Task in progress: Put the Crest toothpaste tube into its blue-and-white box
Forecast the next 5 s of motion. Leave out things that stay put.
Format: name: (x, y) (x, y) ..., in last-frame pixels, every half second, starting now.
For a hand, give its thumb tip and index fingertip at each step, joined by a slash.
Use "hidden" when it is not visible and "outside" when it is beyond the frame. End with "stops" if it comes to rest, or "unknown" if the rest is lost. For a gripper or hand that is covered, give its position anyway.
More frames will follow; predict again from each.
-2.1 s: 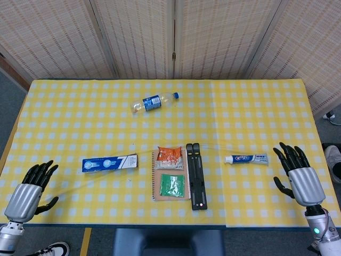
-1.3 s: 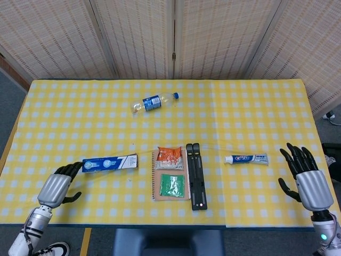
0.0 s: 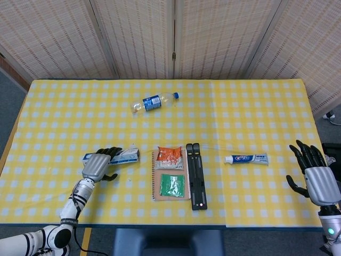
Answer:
blue-and-white toothpaste box: (111, 158) (112, 165) (112, 164) (112, 164) (116, 165) (126, 175) (131, 178) (128, 175) (127, 174) (125, 173) (124, 172)
left robot hand: (117, 174)/(121, 149) (116, 173)/(121, 148) (114, 173)/(118, 150) (113, 173)/(116, 154) (115, 175)/(117, 157) (126, 185)/(128, 164) (131, 189)/(135, 167) (128, 185)/(131, 164) (127, 184)/(130, 163) (126, 183)/(128, 162) (124, 182)/(126, 161)
right robot hand: (288, 176)/(290, 146) (287, 176)/(289, 146) (286, 177)/(287, 147) (283, 178)/(284, 148) (281, 177)/(282, 147) (268, 165)/(268, 137) (251, 158)/(247, 137) (247, 162)/(241, 145) (244, 163)/(240, 151) (239, 162)/(236, 154) (240, 158)/(238, 149)

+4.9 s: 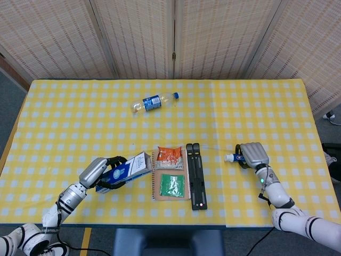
blue-and-white toothpaste box: (124, 172) (121, 170) (120, 169) (132, 173) (143, 178) (147, 178) (147, 176) (149, 173) (150, 170) stops
Crest toothpaste tube: (246, 158) (244, 144) (230, 133) (198, 126) (175, 132) (173, 138) (172, 140) (172, 141) (172, 141) (173, 140) (160, 150)
left robot hand: (125, 182)/(127, 162) (121, 179)/(123, 158) (121, 179)/(120, 158) (133, 185)/(131, 161) (144, 190)/(143, 164) (148, 190)/(147, 165) (149, 187)/(148, 162) (150, 185)/(149, 160) (151, 182)/(149, 157) (151, 181)/(148, 155) (150, 180)/(147, 153)
right robot hand: (239, 162)/(237, 153) (244, 144)/(245, 132) (234, 136)/(237, 120) (205, 130)/(207, 111) (183, 135)/(184, 114) (180, 140)/(182, 116) (179, 142)/(181, 118) (180, 143)/(181, 118) (180, 143)/(181, 119) (181, 143)/(184, 118) (178, 146)/(177, 106)

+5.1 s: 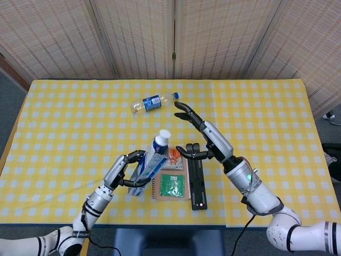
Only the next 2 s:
blue-and-white toothpaste box: (149, 168) (144, 169) (132, 180) (126, 181) (125, 178)
left robot hand: (150, 180)/(147, 153) (145, 182)/(143, 156) (130, 190)/(136, 170) (122, 190)/(133, 169) (120, 187)/(135, 161)
right robot hand: (177, 147)/(175, 103) (199, 146)/(197, 101) (239, 157)/(240, 118) (253, 169)/(253, 131) (253, 170)/(251, 133)

